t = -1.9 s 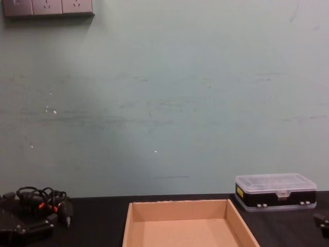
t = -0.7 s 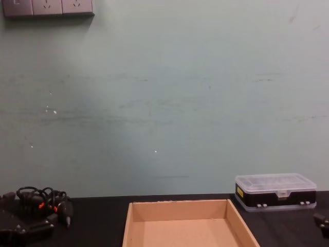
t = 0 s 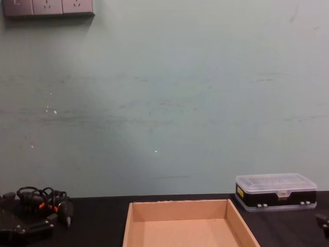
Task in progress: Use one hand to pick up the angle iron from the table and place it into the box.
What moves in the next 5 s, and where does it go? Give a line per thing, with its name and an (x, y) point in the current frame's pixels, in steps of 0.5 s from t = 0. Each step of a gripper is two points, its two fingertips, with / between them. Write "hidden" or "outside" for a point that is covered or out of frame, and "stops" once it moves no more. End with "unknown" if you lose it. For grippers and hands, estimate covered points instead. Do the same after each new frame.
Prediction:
silver angle iron bracket: hidden hidden hidden hidden hidden hidden hidden (328, 157) (328, 161) (319, 169) (279, 195)
robot's right gripper: (321, 220)/outside (321, 215)/outside outside outside outside outside outside outside outside outside outside

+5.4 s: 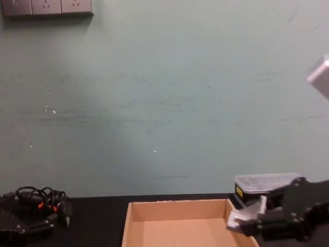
silver angle iron bracket: (247, 216) (231, 223) (219, 231) (220, 242) stops
robot's right gripper: (245, 227)/(249, 210) (217, 217)/(226, 205) (213, 240)/(222, 228) outside/(224, 232) (218, 230)/(241, 203) (223, 223)/(250, 197) outside/(244, 242) outside outside outside outside

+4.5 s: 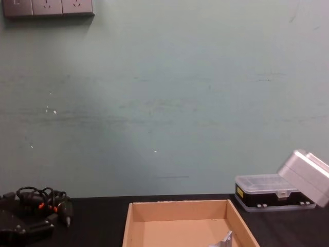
silver angle iron bracket: hidden hidden hidden hidden (227, 232) (216, 233) (198, 235) (187, 238) (186, 241) stops
robot's right gripper: outside outside outside outside (238, 235)/(241, 230) (205, 220)/(209, 216) (186, 219)/(190, 216) (184, 231)/(188, 228) (180, 229)/(193, 218) (192, 217)/(215, 194) outside/(222, 234)

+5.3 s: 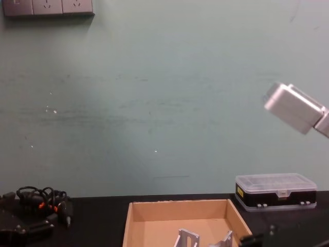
silver angle iron bracket: hidden hidden hidden hidden hidden hidden hidden hidden (202, 204) (203, 194) (203, 211)
robot's right gripper: outside outside outside outside outside outside outside outside (202, 203)/(213, 188) (197, 195)/(211, 185) (196, 214)/(211, 205)

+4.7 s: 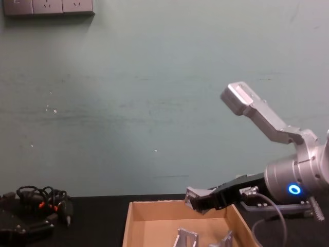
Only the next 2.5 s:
silver angle iron bracket: (200, 199) (205, 219) (205, 226) stops
robot's right gripper: (194, 205)/(209, 195) (199, 218)/(214, 208) (194, 219)/(218, 205) (203, 191)/(232, 175) (254, 186)/(287, 166) (278, 195)/(313, 175)

